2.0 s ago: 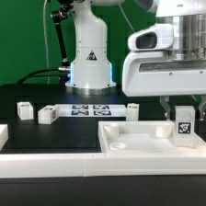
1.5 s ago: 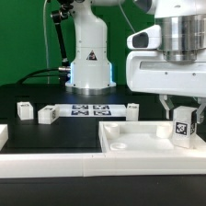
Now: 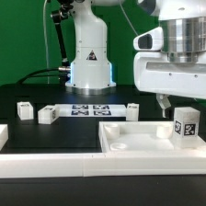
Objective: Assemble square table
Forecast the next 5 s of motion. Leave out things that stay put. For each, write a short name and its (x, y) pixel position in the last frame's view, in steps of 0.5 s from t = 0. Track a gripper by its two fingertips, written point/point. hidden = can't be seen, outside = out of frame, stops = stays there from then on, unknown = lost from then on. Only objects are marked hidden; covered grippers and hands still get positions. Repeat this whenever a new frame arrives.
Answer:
gripper: (173, 118)/outside (170, 121)/outside (169, 123)/outside (177, 123)/(196, 120) (177, 123)/(194, 121) (177, 122)/(195, 123) (181, 122)/(195, 125) (187, 121)/(197, 125) (184, 119)/(201, 126) (176, 120)/outside (171, 121)/outside

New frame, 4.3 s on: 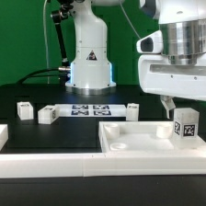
gripper: (178, 119)/outside (173, 121)/outside (171, 122)/outside (176, 123)/(201, 120) (177, 123)/(195, 121) (175, 122)/(193, 123) (178, 121)/(192, 124) (181, 120)/(191, 125) (181, 120)/(193, 126) (173, 120)/outside (170, 122)/outside

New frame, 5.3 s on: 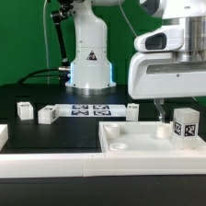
white table leg with tags: (185, 129) (185, 129) (186, 129) (182, 129) (171, 129) stops
white square tabletop: (146, 140) (146, 140) (146, 140) (144, 140) (138, 137) stops
gripper: (170, 122)/outside (175, 123)/(202, 121) (179, 123)/(195, 122) (176, 122)/(193, 123) (165, 121)/(182, 124) (161, 115)/(192, 120) (153, 105)/(190, 109) (153, 106)/(190, 110) (154, 103)/(191, 105) (149, 106)/(185, 107) (129, 107)/(162, 109)

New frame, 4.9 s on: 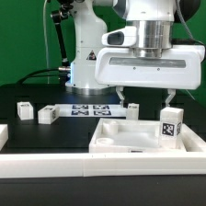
gripper: (130, 107)/(163, 109) (124, 108)/(155, 110) (118, 107)/(146, 108) (116, 107)/(143, 108) (115, 106)/(141, 107) (116, 104)/(142, 106) (124, 103)/(149, 104) (124, 104)/(149, 103) (120, 108)/(145, 107) (120, 111)/(145, 111) (121, 115)/(142, 114)

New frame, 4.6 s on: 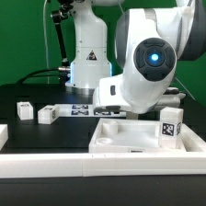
white table leg with tags: (132, 112) (132, 112) (132, 112) (133, 107) (132, 105) (130, 104) (128, 103) (128, 94) (124, 99) (125, 96) (119, 92)
gripper: (120, 112)/(145, 111) (122, 115)/(141, 114) (126, 115)/(137, 114) (126, 109)/(138, 108) (126, 106)/(137, 106) (124, 99)/(136, 98) (122, 101)/(135, 100) (122, 89)/(136, 88) (118, 93)/(132, 93) (119, 90)/(133, 89) (113, 84)/(127, 85)

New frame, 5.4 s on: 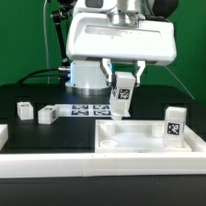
white table leg with tags: (122, 95) (120, 98) (116, 100) (110, 101) (106, 108) (104, 110) (103, 112) (104, 114) (108, 115) (111, 117) (112, 117)
gripper: (115, 86)/(130, 87) (114, 87)/(130, 87) (108, 91)/(125, 91) (106, 91)/(122, 91) (96, 99)/(114, 99) (87, 99)/(105, 99) (96, 101)/(113, 101) (94, 102)/(111, 103) (100, 104)/(117, 105) (100, 106)/(117, 107) (103, 108)/(120, 108)

